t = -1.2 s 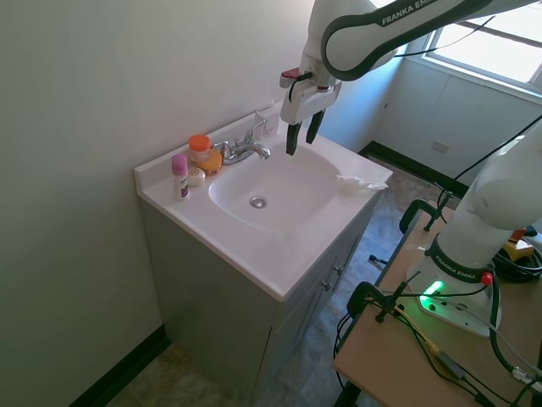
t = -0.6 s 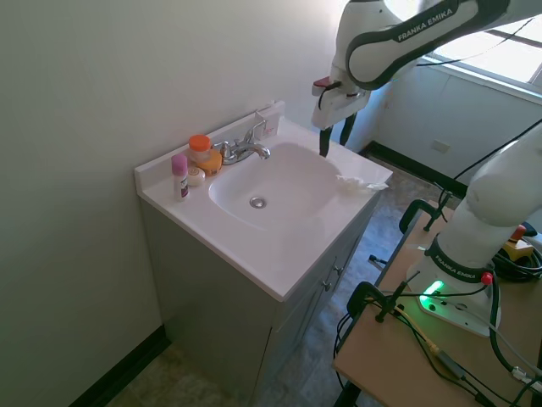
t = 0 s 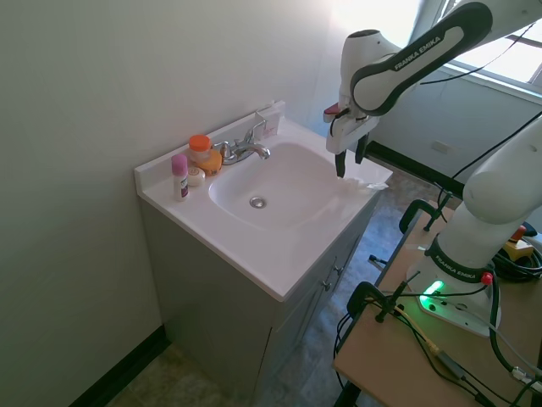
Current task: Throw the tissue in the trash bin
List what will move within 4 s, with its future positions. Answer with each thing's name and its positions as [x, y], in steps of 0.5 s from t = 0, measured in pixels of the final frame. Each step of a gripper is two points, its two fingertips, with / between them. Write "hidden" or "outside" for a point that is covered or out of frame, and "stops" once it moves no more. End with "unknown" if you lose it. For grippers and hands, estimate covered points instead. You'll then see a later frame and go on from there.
crumpled white tissue: [361, 183] [361, 183] [361, 183] [361, 183] [359, 173] [356, 150] [353, 127] hidden hidden
gripper: [357, 163]/[341, 176] [353, 170]/[337, 183] [353, 172]/[339, 183] [348, 177]/[341, 182] [335, 163]/[335, 164] [332, 87]/[332, 87] [347, 97]/[347, 97] [341, 113]/[341, 113] [342, 110]/[334, 108]

